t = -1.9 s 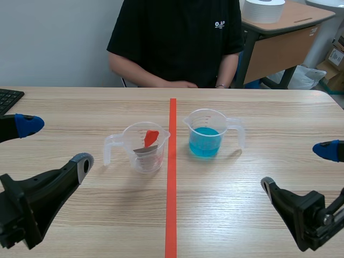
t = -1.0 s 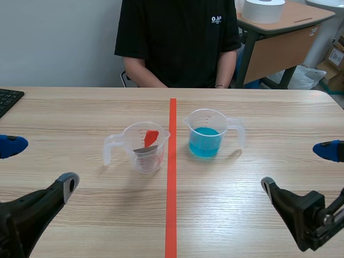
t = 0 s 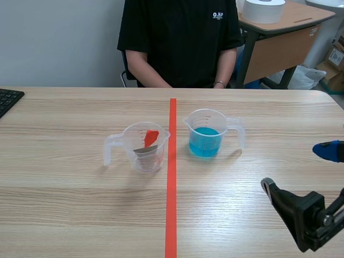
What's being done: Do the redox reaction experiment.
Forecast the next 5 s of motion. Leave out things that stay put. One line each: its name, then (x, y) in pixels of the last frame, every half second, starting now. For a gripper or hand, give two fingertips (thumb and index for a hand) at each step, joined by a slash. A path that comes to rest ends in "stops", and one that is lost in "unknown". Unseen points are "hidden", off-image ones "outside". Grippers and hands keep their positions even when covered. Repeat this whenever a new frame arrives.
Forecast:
metal plate with red clip: (147, 150) (147, 150) (147, 150) (147, 150) (147, 150) (148, 150) (149, 148) (151, 138) (157, 109) (180, 77) (213, 60)
robot's right gripper: (267, 184)/(315, 153) (259, 179)/(302, 140) (227, 163)/(262, 115) (180, 154)/(208, 107) (141, 166)/(160, 116) (140, 154)/(152, 123) (148, 136)/(149, 134) (148, 120)/(149, 119) (148, 87)/(149, 86) (181, 37)/(182, 36) (218, 18)/(219, 17)

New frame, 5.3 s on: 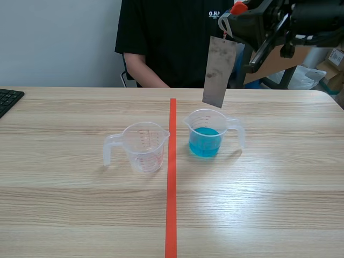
hand on the right: outside outside (192, 83)/(196, 85) outside outside (185, 75)/(189, 79) outside outside outside outside outside
robot's left gripper: outside outside outside outside (13, 177)/(13, 177) (100, 125)/(100, 125) (155, 91)/(155, 91) (172, 95)/(172, 95) (189, 86)/(189, 86) (183, 97)/(183, 97) (187, 100)/(187, 100)
robot's right gripper: (223, 22)/(224, 21) (230, 21)/(231, 20) (221, 28)/(221, 27) stops

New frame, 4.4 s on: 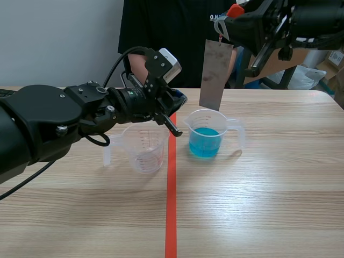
metal plate with red clip: (218, 64) (218, 64) (218, 64) (218, 64) (218, 64) (218, 64) (218, 64) (217, 67) (216, 88) (214, 109) (211, 119)
robot's left gripper: (183, 96)/(183, 96) (187, 100)/(187, 100) (188, 102)/(188, 102) (188, 102)/(188, 102) (187, 101)/(187, 101) (125, 97)/(125, 97) (20, 157)/(20, 157) outside outside outside outside
robot's right gripper: (220, 25)/(221, 24) (220, 25)/(221, 24) (220, 25)/(221, 24) (220, 25)/(221, 24) (220, 25)/(221, 24) (220, 25)/(221, 23) (220, 25)/(221, 23) (221, 28)/(222, 27) (218, 54)/(218, 53) (212, 82)/(213, 81) (212, 93)/(213, 92)

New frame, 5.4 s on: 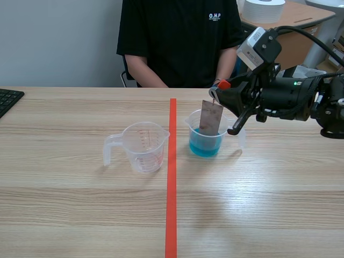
metal plate with red clip: (211, 118) (211, 118) (211, 118) (212, 117) (214, 95) (218, 74) (218, 63) stops
robot's left gripper: outside outside outside outside outside outside outside outside outside (58, 143)/(58, 143) (138, 107)/(138, 107)
robot's right gripper: (212, 93)/(213, 92) (213, 92)/(213, 91) (213, 92)/(213, 91) (213, 91)/(214, 91) (217, 66)/(218, 65) (223, 39)/(224, 38) (224, 19)/(225, 18) stops

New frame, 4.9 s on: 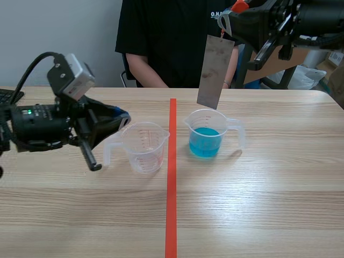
metal plate with red clip: (217, 61) (217, 61) (217, 62) (218, 62) (218, 63) (218, 63) (218, 63) (218, 63) (218, 65) (221, 75) (216, 93)
robot's left gripper: (125, 115)/(125, 115) (148, 100)/(148, 100) (172, 101)/(172, 101) (186, 95)/(186, 95) (186, 96)/(186, 96) (188, 97)/(188, 97) (188, 98)/(188, 98) (173, 91)/(173, 91) (65, 102)/(65, 102) outside outside
robot's right gripper: (223, 20)/(224, 19) (223, 20)/(224, 19) (223, 20)/(224, 19) (224, 21)/(224, 20) (224, 21)/(224, 20) (224, 21)/(224, 20) (224, 21)/(224, 20) (224, 21)/(224, 20) (224, 23)/(225, 22) (226, 36)/(227, 35) (218, 60)/(219, 59)

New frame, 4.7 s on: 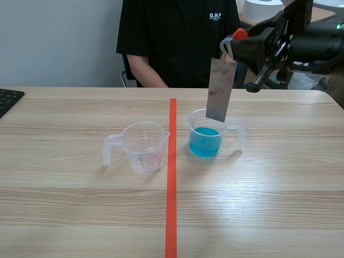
metal plate with red clip: (223, 81) (212, 100) (205, 113) (204, 116) (204, 116) (204, 116) (204, 116) (206, 109) (212, 77) (211, 63) (216, 57)
robot's right gripper: (225, 47)/(225, 46) (214, 70)/(215, 69) (203, 88)/(203, 87) (202, 88)/(203, 88) (202, 89)/(203, 88) (202, 89)/(203, 88) (203, 88)/(204, 87) (207, 86)/(208, 85) (215, 39)/(215, 38) (219, 16)/(219, 15) (229, 6)/(229, 5)

